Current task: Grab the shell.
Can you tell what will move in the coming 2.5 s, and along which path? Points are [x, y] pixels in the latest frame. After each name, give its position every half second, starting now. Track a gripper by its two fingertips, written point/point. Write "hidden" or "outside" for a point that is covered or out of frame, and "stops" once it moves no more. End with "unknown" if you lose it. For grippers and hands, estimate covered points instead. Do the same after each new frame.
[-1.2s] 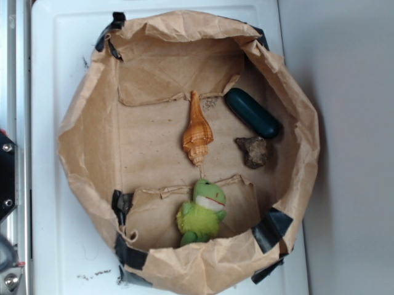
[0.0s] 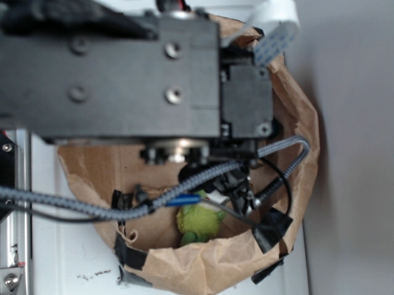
black robot gripper: [188, 135]/[228, 109] [205, 134]/[244, 108] [213, 129]/[250, 103] [217, 126]/[252, 99] [214, 130]/[248, 104] [193, 141]/[225, 116]

